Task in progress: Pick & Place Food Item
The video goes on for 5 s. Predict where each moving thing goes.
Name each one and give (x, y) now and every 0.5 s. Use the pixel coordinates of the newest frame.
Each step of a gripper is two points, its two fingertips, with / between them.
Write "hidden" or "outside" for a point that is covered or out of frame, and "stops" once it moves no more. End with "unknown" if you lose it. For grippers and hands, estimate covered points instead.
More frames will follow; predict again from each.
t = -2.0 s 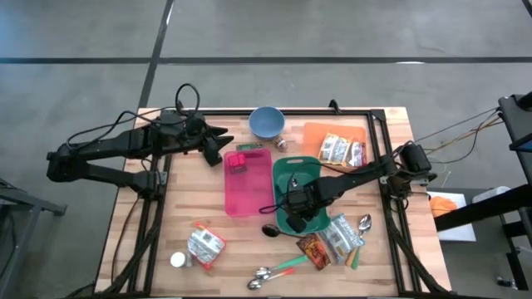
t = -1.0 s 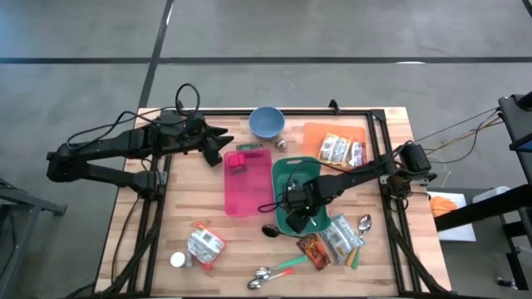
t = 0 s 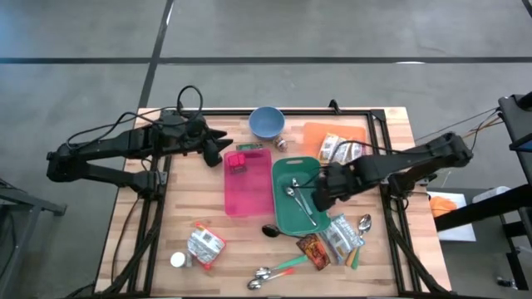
silver snack packet: (341, 238) (341, 238) (341, 238) (341, 238) (341, 237) (341, 237) (343, 234) (347, 219) (345, 201) (343, 182) (343, 155)
robot's right gripper: (326, 200)/(336, 196) (347, 223)/(359, 220) (340, 229)/(349, 224) (337, 226)/(346, 221) (332, 222)/(341, 219) (335, 221)/(337, 220) (336, 220)/(336, 220) (346, 210)/(346, 210) (344, 195)/(344, 195) (349, 173)/(349, 173) (355, 143)/(355, 143)

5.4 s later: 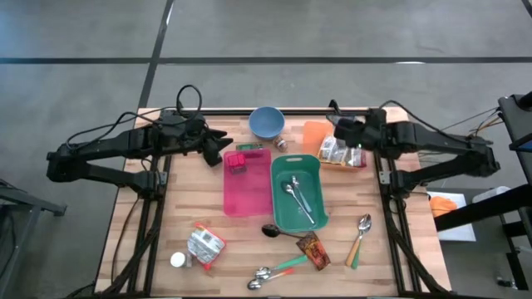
silver snack packet: (343, 133) (335, 133) (329, 144) (327, 146) stops
robot's right gripper: (351, 124)/(351, 124) (339, 117)/(339, 117) (324, 130)/(324, 130) (321, 137)/(321, 137) (322, 139)/(322, 139) (325, 139)/(325, 139) (325, 140)/(325, 140) (321, 140)/(323, 140) (317, 140)/(327, 138) (321, 132)/(332, 130) (324, 152)/(334, 150)

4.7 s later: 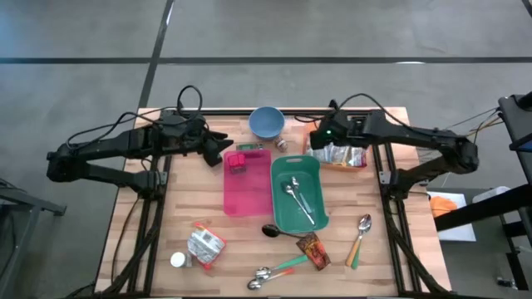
red-brown snack packet: (313, 251) (313, 251) (313, 251) (313, 251) (313, 251) (313, 251) (313, 251) (313, 251) (308, 254) (297, 246) (279, 209)
robot's left gripper: (228, 136)/(233, 142) (228, 136)/(233, 142) (230, 147)/(234, 154) (236, 155)/(238, 163) (243, 156)/(244, 164) (243, 159)/(243, 167) (242, 161)/(243, 169) (242, 161)/(243, 169) (240, 171)/(239, 177) (238, 180)/(236, 186) (240, 178)/(240, 182)
robot's right gripper: (321, 136)/(331, 134) (323, 165)/(332, 162) (331, 196)/(339, 191) (340, 221)/(349, 218) (328, 251)/(337, 246) (323, 256)/(333, 252) (317, 258)/(325, 255) (321, 256)/(321, 256) (319, 263)/(320, 263) (308, 255)/(309, 254) (290, 214)/(291, 213)

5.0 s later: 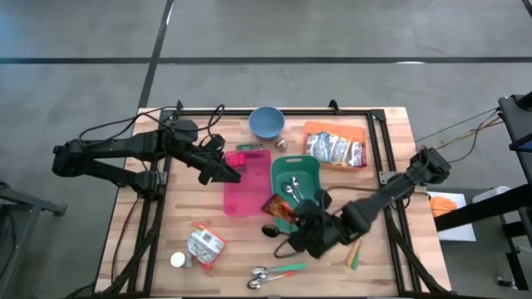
red-brown snack packet: (279, 209) (275, 189) (269, 184) (267, 183) (266, 182) (258, 178) (251, 174) (239, 175) (235, 176) stops
robot's left gripper: (240, 178)/(240, 182) (256, 185)/(256, 190) (257, 182)/(257, 188) (257, 186)/(257, 186) (256, 185)/(256, 185) (252, 181)/(252, 181) (242, 175)/(242, 175) (228, 174)/(228, 174) stops
robot's right gripper: (290, 214)/(291, 213) (287, 193)/(287, 192) (277, 189)/(277, 188) (275, 188)/(276, 187) (272, 191)/(278, 181) (273, 192)/(282, 176) (284, 183)/(294, 168) (297, 178)/(308, 164) (301, 178)/(313, 164) stops

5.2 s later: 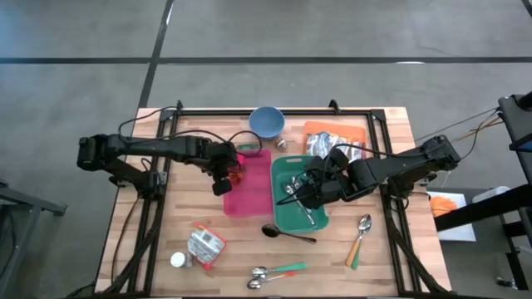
robot's left gripper: (227, 175)/(227, 175) (227, 174)/(227, 174) (227, 174)/(227, 174) (226, 171)/(228, 177) (226, 168)/(228, 176) (215, 168)/(217, 176) (202, 191)/(201, 200) (177, 228)/(173, 238) (179, 254)/(175, 265) (180, 256)/(179, 266) (180, 250)/(178, 273)
robot's right gripper: (302, 179)/(313, 165) (302, 179)/(313, 165) (302, 180)/(314, 167) (303, 181)/(314, 168) (303, 181)/(314, 168) (303, 181)/(314, 167) (302, 180)/(314, 168) (301, 182)/(316, 175) stops

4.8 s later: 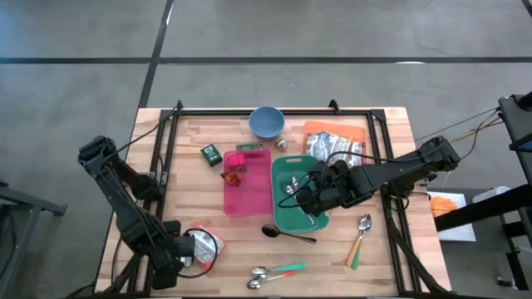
small bottle with white cap: (181, 260) (181, 261) (181, 263) (181, 265) (181, 267) (182, 268) (183, 268) (182, 265) (184, 251) (219, 213) (233, 194)
robot's left gripper: (178, 254)/(176, 272) (180, 245)/(176, 267) (182, 245)/(176, 267) (185, 249)/(176, 271) (183, 245)/(175, 266) (185, 259)/(180, 272) (184, 259)/(180, 271) (180, 264)/(177, 276) (189, 244)/(188, 256) (215, 206)/(216, 218) (231, 185)/(234, 195)
robot's right gripper: (303, 186)/(316, 176) (304, 192)/(317, 181) (304, 194)/(317, 182) (304, 192)/(317, 181) (304, 194)/(317, 183) (303, 194)/(316, 184) (302, 197)/(315, 187) (302, 201)/(315, 190) (302, 203)/(315, 192) (297, 206)/(309, 196) (292, 209)/(304, 200)

